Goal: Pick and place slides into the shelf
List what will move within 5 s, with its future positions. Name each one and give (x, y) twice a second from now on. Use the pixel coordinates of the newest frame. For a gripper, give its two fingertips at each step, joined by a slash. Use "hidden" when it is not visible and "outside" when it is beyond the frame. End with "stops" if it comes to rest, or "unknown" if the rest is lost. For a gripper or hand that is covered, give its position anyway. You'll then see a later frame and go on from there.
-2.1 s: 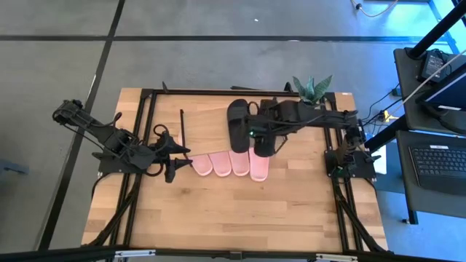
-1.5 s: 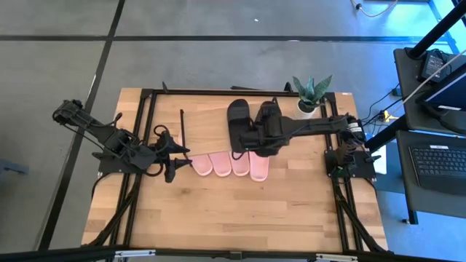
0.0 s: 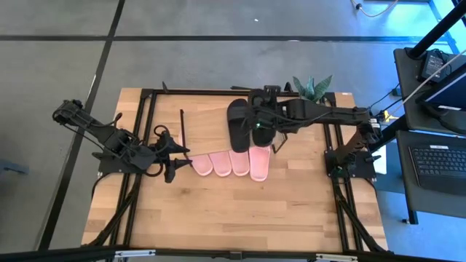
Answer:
black slide sandal: (261, 118) (261, 118) (263, 123) (263, 125) (263, 125) (263, 125) (263, 125) (263, 125) (262, 126) (256, 131) (252, 135)
black slide sandal: (239, 125) (239, 125) (239, 125) (239, 125) (239, 125) (239, 125) (239, 125) (239, 125) (238, 126) (232, 129) (228, 132)
wooden shelf with black frame: (232, 130) (232, 130) (232, 130) (232, 130) (232, 130) (232, 130) (232, 130) (232, 130) (231, 131) (224, 134) (220, 136)
pink slide sandal: (195, 153) (195, 153) (195, 153) (195, 153) (195, 153) (195, 153) (195, 153) (195, 153) (194, 153) (189, 154) (185, 155)
robot's left gripper: (190, 151)/(192, 161) (190, 153)/(192, 162) (190, 153)/(192, 162) (190, 153)/(192, 162) (190, 153)/(192, 162) (190, 153)/(192, 162) (190, 162)/(189, 170) (180, 162)/(183, 169) (174, 155)/(180, 160) (174, 149)/(180, 155) (173, 150)/(179, 155)
robot's right gripper: (261, 104)/(261, 103) (264, 107)/(265, 106) (262, 113)/(262, 112) (262, 114)/(263, 113) (262, 116)/(263, 112) (261, 121)/(263, 112) (268, 129)/(272, 121) (294, 137)/(299, 129) (290, 138)/(296, 132) (276, 145)/(280, 139) (272, 153)/(276, 147)

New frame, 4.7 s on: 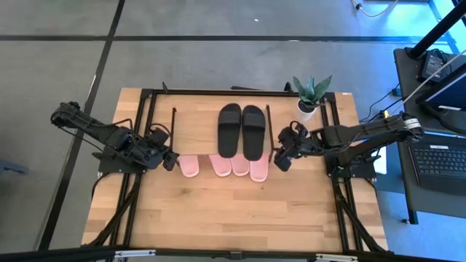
robot's left gripper: (173, 149)/(180, 155) (172, 151)/(178, 156) (174, 149)/(180, 155) (173, 151)/(178, 157) (166, 154)/(172, 160) (159, 152)/(165, 157) (157, 135)/(162, 141) (172, 141)/(170, 150) (168, 160)/(161, 170) (165, 170)/(156, 179) (165, 184)/(155, 192)
robot's right gripper: (273, 149)/(278, 143) (269, 155)/(273, 148) (273, 153)/(277, 147) (274, 153)/(278, 146) (273, 153)/(277, 146) (273, 153)/(278, 146) (281, 153)/(286, 146) (286, 151)/(289, 144) (278, 171)/(278, 163) (277, 172)/(277, 164) (270, 171)/(270, 161)

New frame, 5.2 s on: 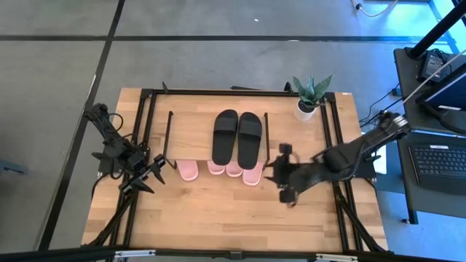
pink slide sandal: (255, 162) (255, 162) (255, 162) (255, 161) (255, 159) (255, 159) (255, 159) (255, 157) (254, 154) stops
robot's right gripper: (265, 177)/(265, 167) (259, 194)/(259, 185) (254, 195)/(254, 187) (252, 189)/(252, 182) (249, 182)/(250, 174) (249, 192)/(249, 184) (246, 198)/(248, 190) (245, 193)/(250, 187) (248, 185)/(254, 180) (247, 181)/(253, 176) (252, 190)/(257, 183)

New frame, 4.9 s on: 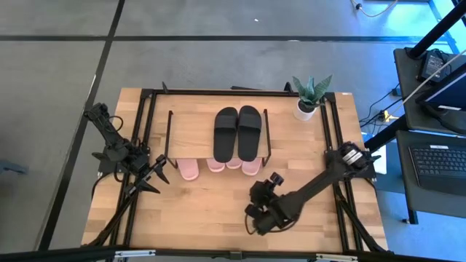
robot's left gripper: (169, 185)/(161, 193) (176, 168)/(171, 178) (178, 165)/(174, 174) (178, 165)/(174, 174) (174, 153)/(171, 163) (171, 123)/(175, 132) (159, 95)/(168, 101) (152, 96)/(160, 101) (155, 99)/(163, 103) (146, 97)/(155, 99) (143, 97)/(152, 99)
robot's right gripper: (250, 190)/(256, 183) (248, 175)/(253, 166) (246, 152)/(250, 144) (268, 132)/(273, 125) (274, 132)/(279, 125) (274, 132)/(278, 126) (275, 131)/(279, 125) stops

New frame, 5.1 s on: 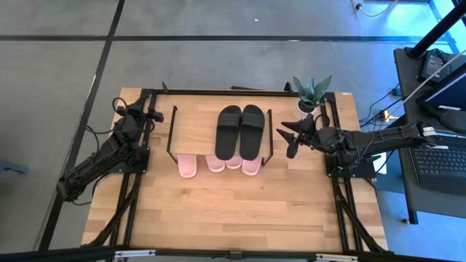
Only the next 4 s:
robot's right gripper: (277, 129)/(281, 123) (277, 129)/(281, 123) (291, 120)/(295, 113) (310, 111)/(316, 105) (303, 118)/(307, 113) (299, 121)/(303, 116) stops

